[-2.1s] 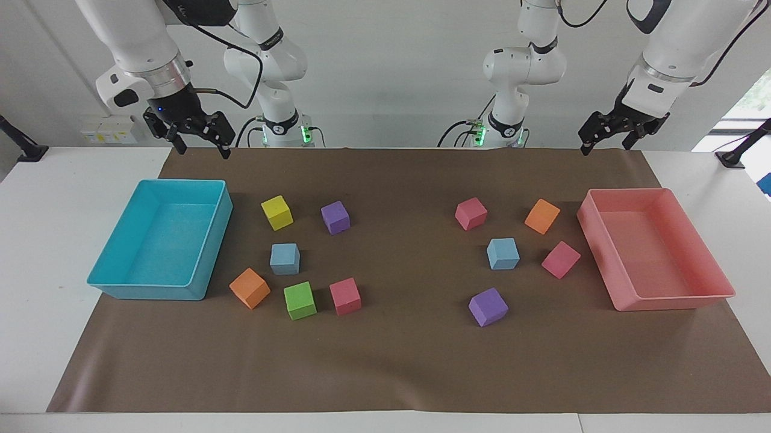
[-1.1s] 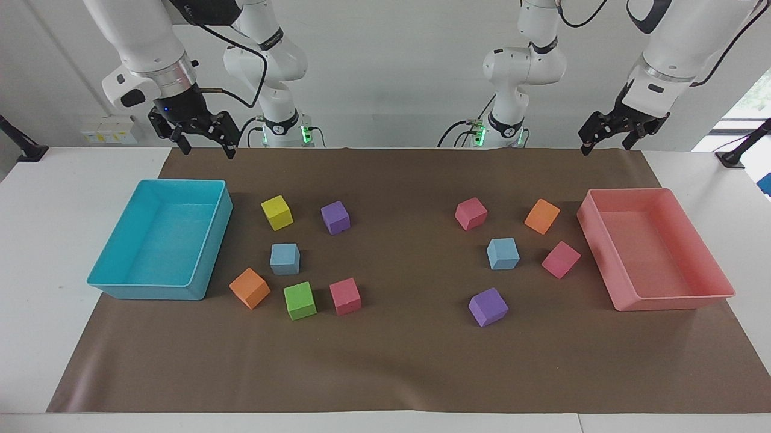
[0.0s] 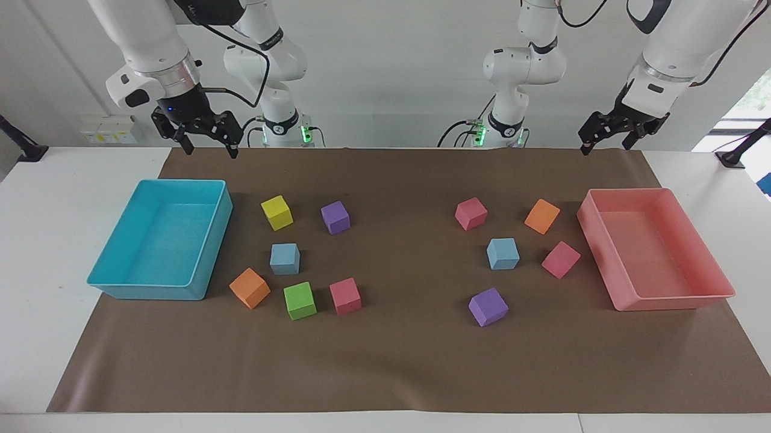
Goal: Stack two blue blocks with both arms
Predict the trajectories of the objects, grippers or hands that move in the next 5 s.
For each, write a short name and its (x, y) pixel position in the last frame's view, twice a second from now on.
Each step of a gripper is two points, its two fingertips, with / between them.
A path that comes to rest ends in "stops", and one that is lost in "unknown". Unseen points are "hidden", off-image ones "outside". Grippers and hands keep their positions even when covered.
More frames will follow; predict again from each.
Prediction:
robot's right gripper: (191, 151)/(233, 155) (191, 151)/(233, 155) (197, 158)/(239, 161) (211, 198)/(251, 200) (238, 229)/(276, 229) (250, 245)/(285, 246) (267, 255)/(301, 255) (268, 259)/(301, 260) (271, 260)/(299, 260) (275, 260)/(295, 260) (280, 253)/(301, 253)

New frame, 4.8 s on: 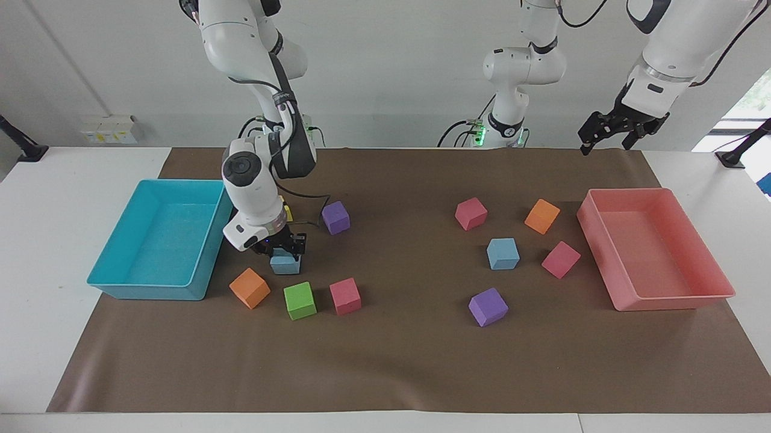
blue block: (286, 259) (303, 247) (351, 230) (398, 221) (413, 221) (413, 225) stops
robot's left gripper: (589, 150)/(628, 145) (589, 150)/(628, 145) (586, 150)/(626, 145) (585, 150)/(625, 145) (586, 150)/(625, 145) (586, 150)/(625, 145) (586, 150)/(625, 145) (580, 150)/(619, 145) (520, 170)/(558, 167) (486, 210)/(518, 208) (480, 233)/(512, 231)
robot's right gripper: (274, 259)/(295, 259) (292, 246)/(315, 245) (340, 229)/(362, 228) (390, 220)/(411, 220) (402, 221)/(422, 222) (403, 226)/(422, 227) (401, 230)/(420, 230) (394, 227)/(423, 229) (367, 221)/(398, 224) (367, 234)/(384, 234) (371, 237)/(371, 237)

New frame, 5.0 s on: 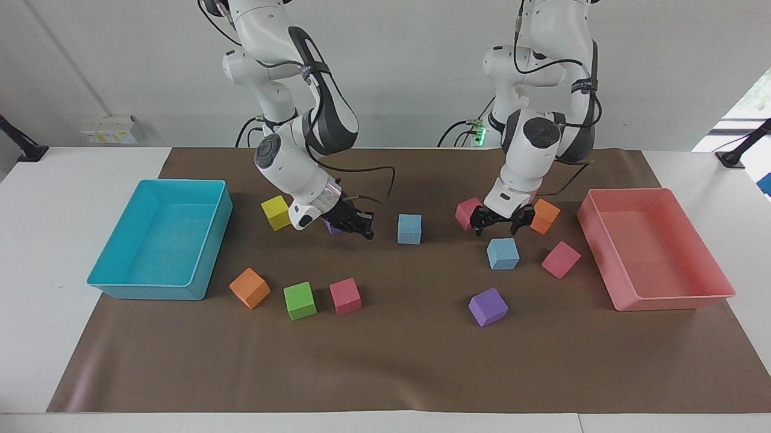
blue block: (502, 254) (502, 254) (502, 254) (502, 254) (502, 254) (503, 255) (494, 249) (456, 231) (438, 216) (422, 209) (414, 211)
robot's left gripper: (481, 233)/(513, 232) (487, 241)/(520, 240) (489, 249)/(521, 248) (487, 253)/(519, 252) (491, 257)/(518, 256) (495, 259)/(515, 258) (493, 255)/(513, 253) (446, 233)/(466, 230) (428, 218)/(448, 217) (410, 209)/(430, 209) (404, 213)/(423, 212)

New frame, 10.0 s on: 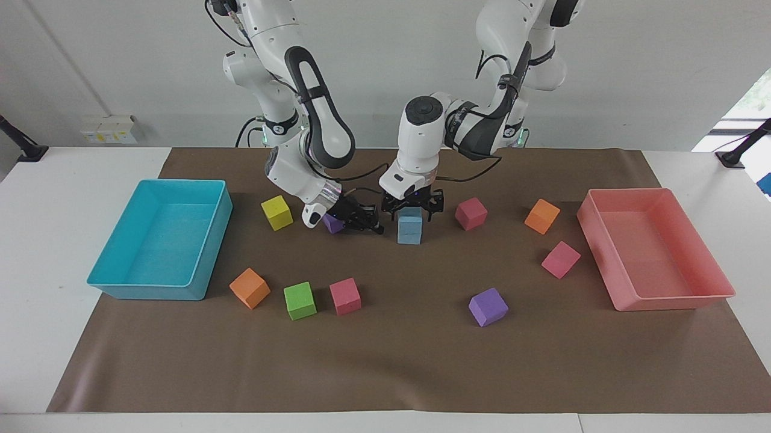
robot's left gripper: (395, 219)/(428, 219) (406, 213)/(441, 211) (455, 199)/(492, 192) (512, 185)/(552, 181) (547, 173)/(589, 170) (569, 160)/(611, 156) (572, 158)/(613, 154) (581, 158)/(622, 153) stops
robot's right gripper: (382, 233)/(382, 233) (382, 232)/(382, 232) (382, 231)/(382, 231) (369, 235)/(369, 235) (366, 236)/(366, 235) (354, 237)/(355, 237) (340, 237)/(340, 237) (315, 225)/(315, 225) (270, 197)/(270, 197) (229, 173)/(244, 172) (199, 153)/(237, 155)

